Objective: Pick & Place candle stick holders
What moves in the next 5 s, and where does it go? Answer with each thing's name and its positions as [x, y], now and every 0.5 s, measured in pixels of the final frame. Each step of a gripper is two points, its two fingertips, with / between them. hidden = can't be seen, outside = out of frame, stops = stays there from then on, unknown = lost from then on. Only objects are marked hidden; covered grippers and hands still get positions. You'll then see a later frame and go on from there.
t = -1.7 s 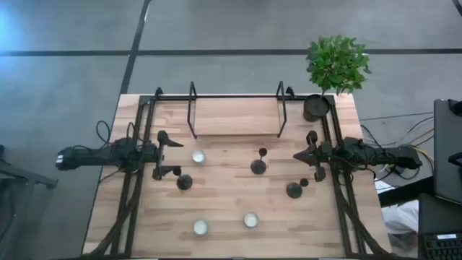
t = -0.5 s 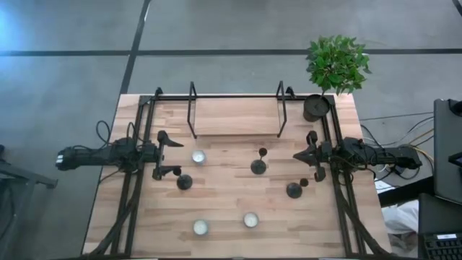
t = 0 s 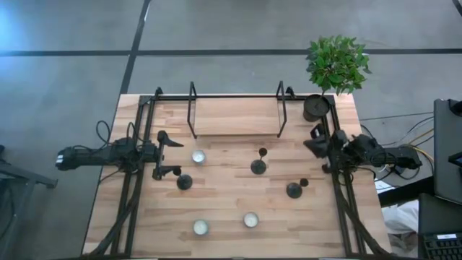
black candlestick holder: [259, 162] [259, 162] [259, 162] [259, 162] [259, 162] [259, 162] [259, 162] [259, 162] [259, 162] [256, 161] [256, 145]
robot's right gripper: [304, 141]/[304, 141] [294, 145]/[294, 145] [300, 131]/[300, 131] [281, 143]/[281, 143] [272, 153]/[272, 153] [267, 159]/[268, 156] [263, 164]/[265, 157] [258, 163]/[260, 158] [258, 160]/[259, 158] [257, 156]/[257, 156] [255, 141]/[256, 141]

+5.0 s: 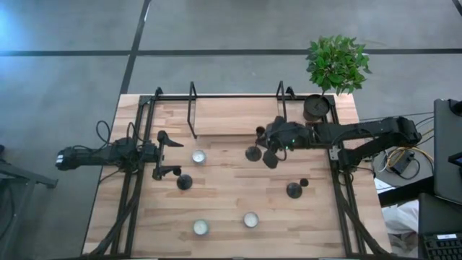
black candlestick holder: [256, 145] [249, 129] [242, 112] [239, 101] [236, 92] [234, 88] [236, 89] stops
robot's right gripper: [255, 141]/[256, 141] [253, 116]/[253, 116] [242, 108]/[243, 107] [237, 95]/[237, 95] [237, 85]/[237, 85] [234, 83]/[234, 83] [233, 86]/[234, 86] stops

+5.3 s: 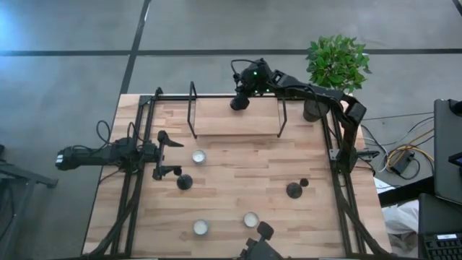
robot's right gripper: [236, 90]/[236, 90] [235, 92]/[235, 91] [235, 92]/[235, 91] [235, 93]/[235, 92] [235, 95]/[236, 92] [236, 99]/[239, 92] [243, 99]/[247, 91] [251, 93]/[256, 85] [258, 98]/[263, 90] [259, 105]/[263, 96] [274, 115]/[278, 105]

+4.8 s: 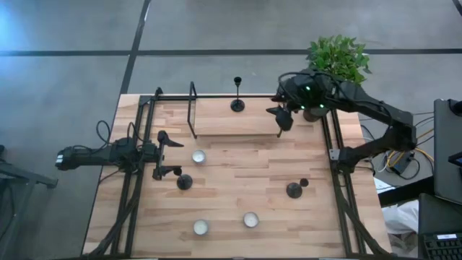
robot's right gripper: [268, 111]/[271, 102] [278, 122]/[283, 113] [284, 138]/[289, 128] [296, 155]/[300, 145] [300, 165]/[304, 155] [299, 170]/[304, 160] [301, 175]/[304, 166] [306, 189]/[307, 185] [314, 207]/[314, 207] [313, 211]/[314, 211] [309, 207]/[309, 207]

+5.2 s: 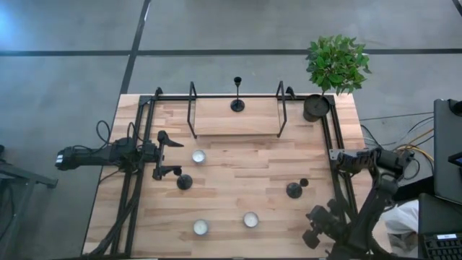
robot's right gripper: [306, 215]/[306, 215] [300, 207]/[300, 207] [298, 200]/[298, 200] [304, 210]/[304, 210] [309, 217]/[309, 217] [309, 209]/[309, 209] [311, 206]/[311, 206] [310, 202]/[312, 198] [305, 195]/[309, 188] [300, 190]/[304, 184] [295, 188]/[299, 183]

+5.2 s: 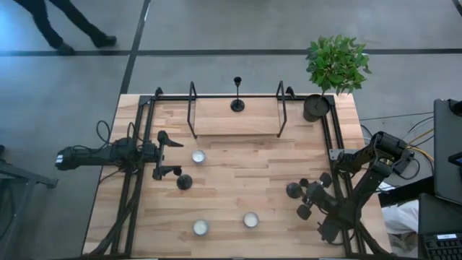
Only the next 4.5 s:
black candlestick holder: [297, 188] [297, 188] [298, 186] [296, 174] [277, 152] [267, 132] [261, 119] [256, 107] [257, 102] [254, 101]
robot's right gripper: [296, 187]/[298, 184] [297, 186]/[297, 186] [298, 184]/[298, 184] [297, 170]/[297, 170] [277, 148]/[277, 148] [266, 128]/[266, 128] [264, 108]/[264, 108] [256, 100]/[256, 100] [260, 96]/[260, 96] [255, 93]/[255, 93]

